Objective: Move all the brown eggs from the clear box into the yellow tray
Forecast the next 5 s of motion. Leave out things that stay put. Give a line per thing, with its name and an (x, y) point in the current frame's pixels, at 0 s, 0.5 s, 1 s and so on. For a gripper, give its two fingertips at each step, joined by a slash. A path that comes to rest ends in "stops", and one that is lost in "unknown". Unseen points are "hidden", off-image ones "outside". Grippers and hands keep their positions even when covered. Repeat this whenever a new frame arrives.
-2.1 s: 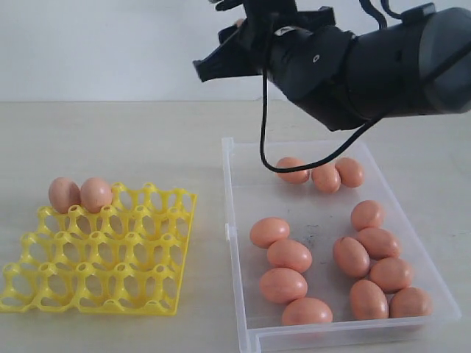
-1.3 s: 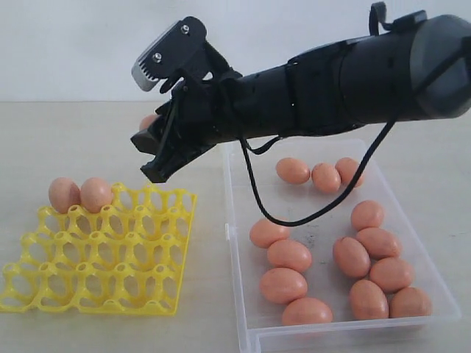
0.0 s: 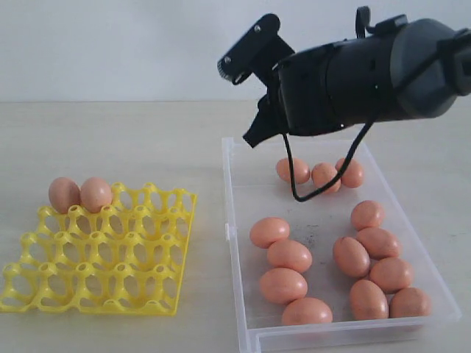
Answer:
brown egg: hidden (121, 161) hidden (254, 209) (322, 199) (246, 127) (172, 81) (118, 137) (128, 167) (132, 177) (132, 176)
brown egg: (269, 232) (269, 232) (269, 232) (269, 232) (259, 179) (266, 179) (272, 179) hidden hidden hidden hidden
robot's right gripper: (277, 105)/(299, 83) (101, 160)/(125, 145) (207, 137)/(230, 120) (223, 212)/(243, 193) (298, 197)/(319, 182) (212, 89)/(240, 71) (146, 84)/(174, 64) (100, 142)/(120, 120) (115, 177)/(128, 157) (117, 184)/(130, 164) (117, 180)/(130, 160)

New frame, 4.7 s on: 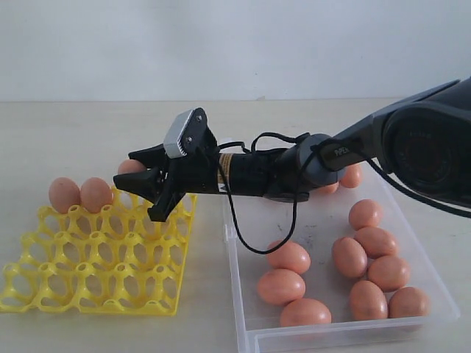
brown egg: (132, 176) (132, 176) (126, 182) (128, 186) (129, 185) (131, 191) stops
robot's right gripper: (117, 180)/(130, 160) (117, 181)/(129, 161) (110, 188)/(123, 167) (112, 191)/(125, 169) (115, 189)/(129, 169) (112, 187)/(128, 164) (144, 138)/(144, 138) (289, 136)/(289, 136) (369, 191)/(369, 191) (342, 224)/(342, 224) (319, 255)/(356, 237)

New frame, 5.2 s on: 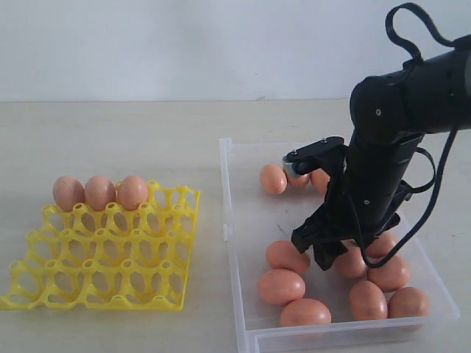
brown egg: (349, 257) (347, 257) (340, 242) (305, 167) (239, 119) (184, 146) (171, 160) (150, 182) (154, 186) stops
robot's right gripper: (322, 264)/(357, 245) (321, 265)/(351, 250) (316, 249)/(340, 235) (291, 162)/(317, 151) (217, 130)/(239, 111) (169, 149)/(185, 129) (158, 161)/(172, 143) (138, 183)/(151, 164) (142, 189)/(156, 171) stops

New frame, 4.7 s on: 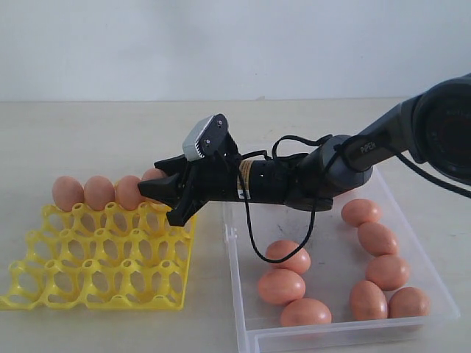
brown egg: (155, 185) (155, 185) (159, 191) (163, 195) stops
robot's right gripper: (143, 188)/(157, 170) (144, 188)/(158, 170) (142, 189)/(159, 169) (138, 172)/(156, 152) (163, 168)/(163, 168) (268, 140)/(269, 140) (390, 104)/(390, 104) (370, 162)/(370, 162) (340, 203)/(356, 170) (345, 217)/(357, 191) (351, 231)/(360, 205)

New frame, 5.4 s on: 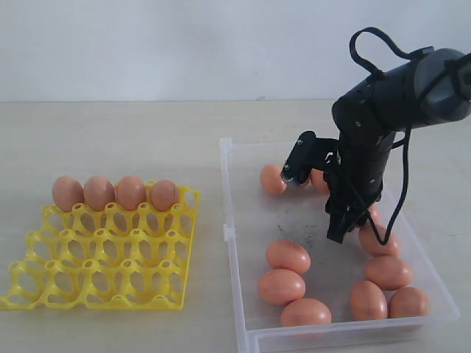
brown egg: (361, 214) (352, 204) (281, 140) (151, 122) (85, 145) (68, 168) (61, 178) (56, 187) (53, 198) (54, 207) (55, 200)
yellow egg tray: (107, 246) (107, 246) (107, 246) (107, 246) (107, 246) (107, 246) (107, 246) (107, 246) (106, 245) (102, 241) (101, 237)
robot's right gripper: (345, 226)/(354, 202) (335, 214)/(349, 193) (262, 144)/(281, 126) (127, 117)/(151, 97) (64, 160)/(83, 135) (46, 174)/(61, 151) (30, 196)/(43, 170) (35, 200)/(48, 176) (32, 206)/(45, 181) (36, 217)/(47, 191) (36, 207)/(50, 182)

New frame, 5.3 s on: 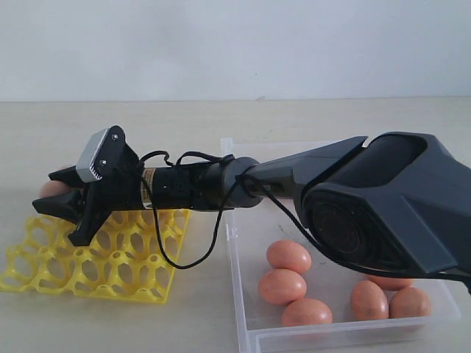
brown egg: (55, 197) (56, 195) (59, 188) (60, 184) (61, 184) (64, 184) stops
brown egg: hidden (70, 178) hidden hidden hidden hidden (82, 164) stops
yellow egg tray: (101, 235) (102, 229) (103, 224) (104, 222) (104, 221) stops
robot's right gripper: (38, 204)/(52, 180) (35, 202)/(51, 179) (41, 186)/(60, 166) (41, 185)/(60, 165) (41, 185)/(61, 165) (38, 183)/(68, 155) outside outside (23, 98)/(23, 98) outside (362, 72)/(362, 72)

